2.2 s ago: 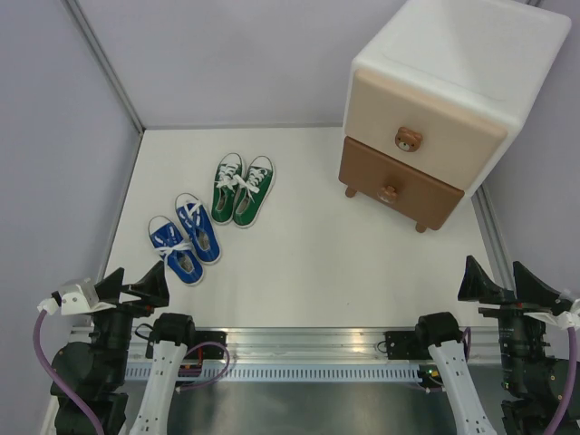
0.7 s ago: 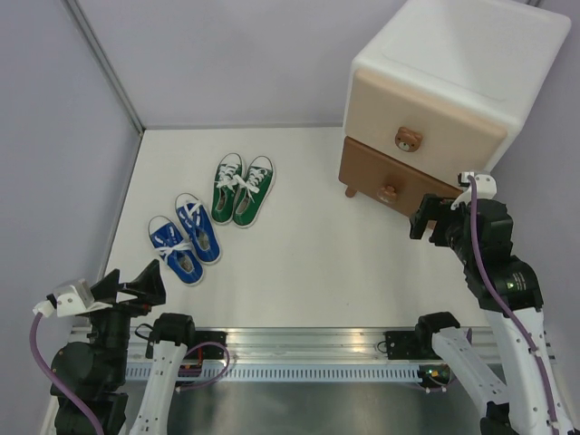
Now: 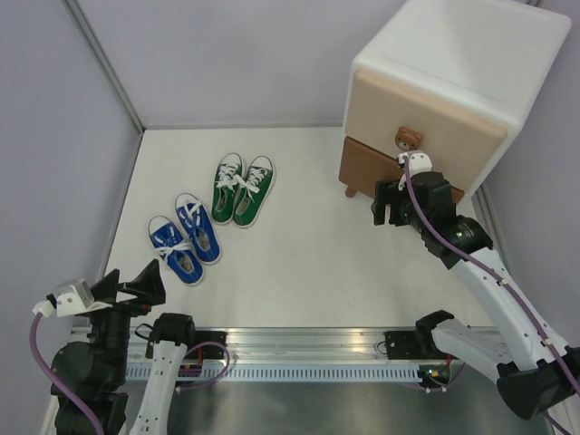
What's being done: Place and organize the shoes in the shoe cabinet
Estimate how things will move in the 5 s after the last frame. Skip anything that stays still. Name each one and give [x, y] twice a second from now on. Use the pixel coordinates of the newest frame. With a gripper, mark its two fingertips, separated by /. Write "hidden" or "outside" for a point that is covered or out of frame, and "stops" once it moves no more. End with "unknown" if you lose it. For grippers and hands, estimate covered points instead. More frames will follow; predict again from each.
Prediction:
brown-fronted drawer: [401, 183] [401, 183] [400, 182] [392, 182] [388, 189] [377, 204] [366, 218] [362, 223] stops
robot's left gripper: [118, 267]/[154, 258] [118, 267]/[154, 258] [118, 267]/[154, 258] [118, 267]/[154, 258] [118, 267]/[154, 258] [119, 267]/[155, 258] [119, 267]/[155, 258] [119, 267]/[155, 258] [119, 267]/[155, 258] [121, 263]/[157, 254] [157, 235]/[190, 222]
robot's right gripper: [374, 207]/[403, 202] [370, 199]/[397, 190] [374, 196]/[394, 188] [376, 199]/[382, 196] [367, 212]/[373, 208] [347, 239]/[352, 236] [324, 268]/[328, 264] [321, 280]/[325, 276] [300, 291]/[323, 268] [284, 277]/[314, 250] [302, 213]/[338, 197]

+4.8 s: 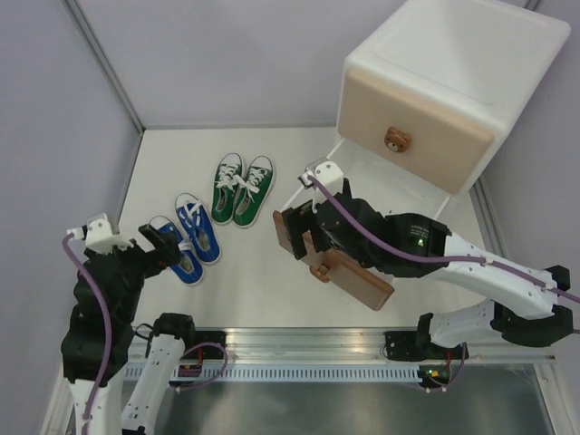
blue sneaker: [198, 228] [198, 228] [198, 228] [198, 228] [198, 228] [195, 222] [206, 203] [251, 181] [307, 202] [347, 212] [359, 210]
robot's left gripper: [140, 244]/[173, 231] [180, 236]/[209, 222] [197, 232]/[216, 222] [204, 237]/[219, 230] [208, 247]/[220, 241] [212, 241]/[212, 241] [209, 203]/[209, 203] [274, 198]/[274, 198] [325, 225]/[325, 225] [353, 236]/[353, 236] [367, 231]/[367, 231]
robot's right gripper: [288, 232]/[323, 211] [334, 219]/[370, 209] [372, 225]/[406, 226] [402, 222]/[435, 226] [414, 222]/[448, 227] [417, 224]/[451, 228] [420, 223]/[454, 227] [419, 223]/[453, 227] [423, 221]/[456, 225] stops

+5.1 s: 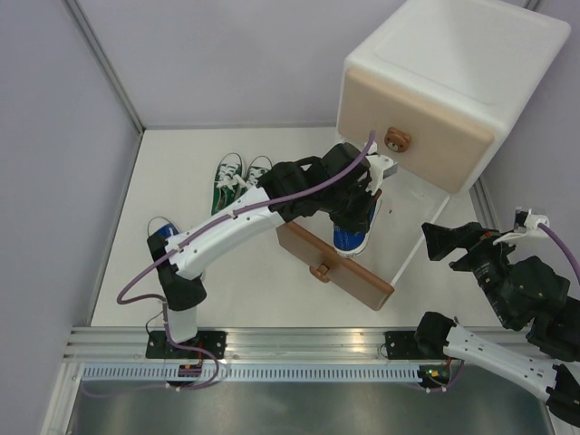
blue sneaker: [361, 209] [370, 213] [372, 219] [372, 224] stops
robot's left gripper: [367, 229]/[367, 229] [369, 228]/[369, 228] [371, 239]/[371, 239] [370, 247]/[370, 247] [370, 250]/[370, 250] [364, 235]/[378, 254] [358, 212]/[381, 238] [292, 173]/[327, 182] [196, 211]/[229, 202] [171, 255]/[198, 238] [178, 257]/[196, 244]
robot's right gripper: [425, 223]/[456, 227] [423, 223]/[455, 227] [427, 224]/[458, 228] [430, 224]/[462, 229] [438, 224]/[469, 230] [440, 225]/[471, 231] [443, 225]/[474, 231] [440, 225]/[472, 231] [441, 227]/[473, 232] [438, 229]/[470, 233] [433, 231]/[465, 234]

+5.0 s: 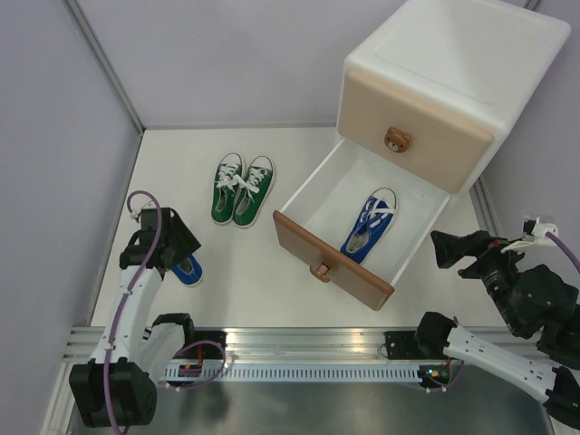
blue sneaker: [175, 251] [175, 251] [175, 251] [175, 250] [170, 217] [210, 192] [285, 185] [345, 193] [355, 192] [348, 195] [344, 194]
robot's left gripper: [179, 258]/[196, 244] [184, 265]/[197, 254] [188, 263]/[196, 256] [191, 259]/[191, 259] [180, 227]/[180, 227] [215, 203]/[215, 203] [289, 213]/[289, 213] [329, 218]/[329, 218] [332, 219]/[332, 219] [328, 218]/[328, 218] [328, 213]/[328, 213]
robot's right gripper: [433, 231]/[465, 234] [426, 233]/[459, 235] [424, 233]/[457, 235] [423, 234]/[456, 236] [422, 235]/[454, 236] [421, 233]/[453, 234] [420, 234]/[451, 234] [419, 234]/[451, 234] [425, 233]/[456, 231] [410, 224]/[443, 216] [398, 215]/[432, 206]

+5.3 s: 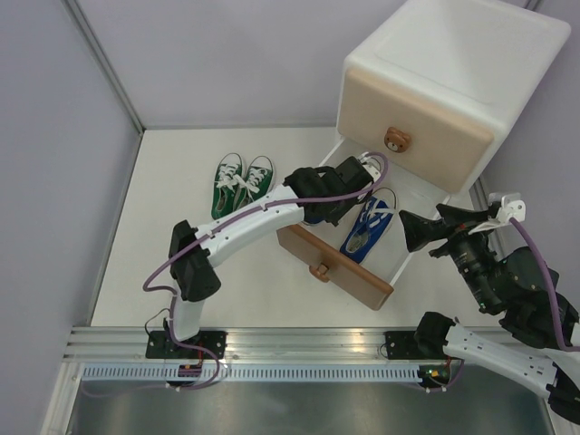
blue sneaker: [342, 193] [340, 198] [340, 203] [340, 204] [339, 206] [339, 207] [338, 207] [337, 208] [337, 208] [339, 206] [343, 202]
robot's left gripper: [330, 211]/[330, 211] [333, 217]/[333, 217] [334, 221]/[334, 221] [334, 222]/[334, 222] [332, 225]/[334, 226] [330, 223]/[337, 227] [323, 209]/[350, 222] [310, 178]/[344, 190] [233, 167]/[269, 168] [197, 222]/[231, 220] [187, 240]/[221, 236]
robot's right gripper: [401, 210]/[436, 203] [407, 206]/[443, 202] [411, 207]/[447, 203] [414, 207]/[450, 204] [416, 207]/[452, 205] [416, 207]/[452, 205] [424, 205]/[460, 203] [382, 209]/[419, 195] [327, 250]/[352, 224] [330, 258]/[355, 233] [346, 239]/[377, 218]

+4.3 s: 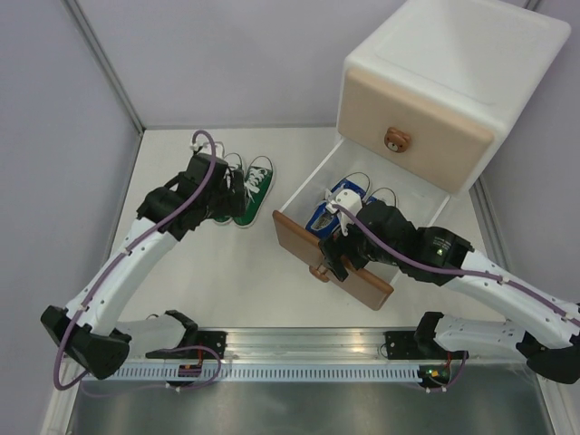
brown-fronted drawer: [362, 224] [365, 221] [368, 217] [370, 216] [370, 214] [374, 210] [379, 202] [383, 197] [383, 197] [386, 192] [391, 186]
blue sneaker: [370, 227] [374, 222] [378, 218] [380, 216] [381, 214] [385, 209] [392, 198] [397, 190] [397, 190] [400, 185] [406, 177]
blue sneaker: [337, 208] [342, 203] [346, 199] [348, 197] [349, 195] [354, 190] [361, 180] [367, 172] [367, 172] [371, 167] hidden
robot's left gripper: [205, 206]/[240, 204] [187, 238]/[221, 235] [189, 238]/[222, 233] [190, 234]/[224, 232] [186, 229]/[220, 228] stops
robot's right gripper: [325, 262]/[349, 237] [343, 248]/[372, 225] [355, 221]/[390, 203] [333, 235]/[362, 211] [339, 240]/[367, 215] [351, 227]/[382, 205] [364, 217]/[396, 197] [376, 198]/[413, 183] [338, 221]/[369, 200] [344, 225]/[374, 207] [366, 200]/[399, 187]

